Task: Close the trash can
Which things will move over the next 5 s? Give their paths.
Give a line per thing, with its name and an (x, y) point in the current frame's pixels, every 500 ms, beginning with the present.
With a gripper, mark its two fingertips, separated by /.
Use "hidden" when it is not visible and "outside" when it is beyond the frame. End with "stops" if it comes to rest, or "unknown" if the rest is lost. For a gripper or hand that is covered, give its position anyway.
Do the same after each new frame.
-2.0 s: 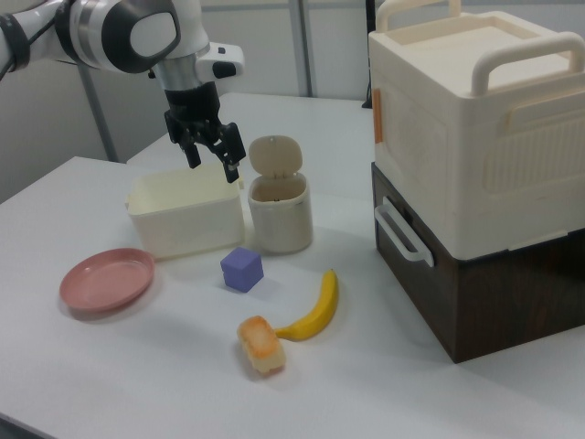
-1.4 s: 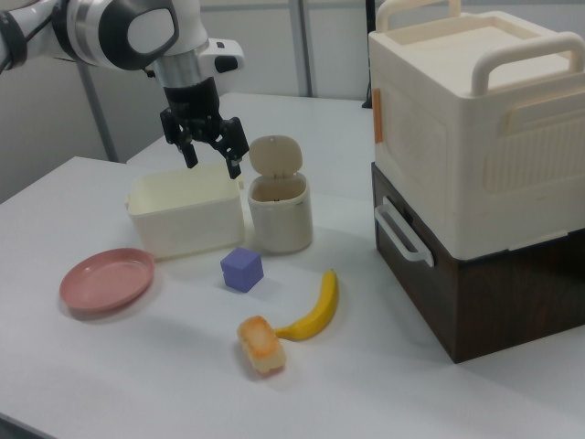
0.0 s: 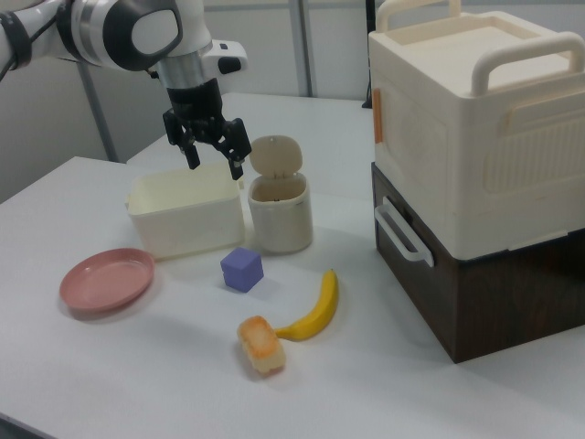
gripper: (238, 176)/(198, 167) (237, 177)/(198, 168) (228, 188)/(223, 188) (246, 177)/(246, 177) (296, 150)/(296, 150) (287, 114)/(287, 114) (286, 125)/(285, 125) (287, 131)/(286, 130) (287, 136)/(287, 136) (280, 147)/(280, 147) (276, 167)/(276, 167)

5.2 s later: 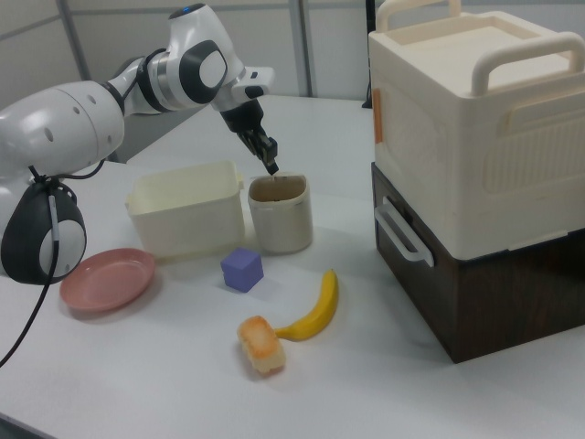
gripper: (275, 171)/(275, 171) (277, 187)/(276, 187) (281, 194)/(281, 194) (286, 195)/(286, 195) (287, 198)/(287, 198) (292, 200)/(292, 199) (280, 201)/(274, 198) (281, 188)/(260, 174) (290, 174)/(261, 159) (278, 161)/(238, 150) (256, 160)/(215, 150)

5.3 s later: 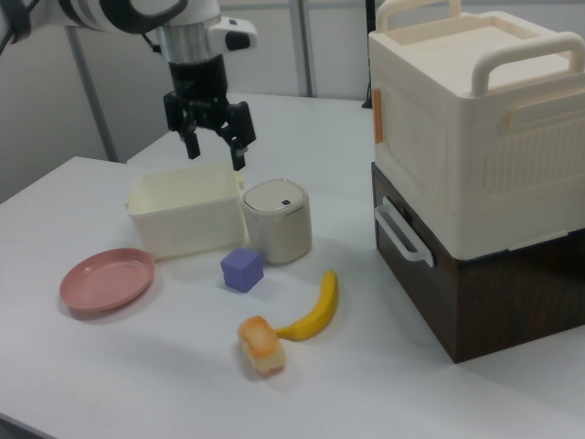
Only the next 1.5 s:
gripper: (238, 168)/(197, 158) (228, 177)/(190, 166) (227, 175)/(190, 164) (231, 169)/(194, 158)

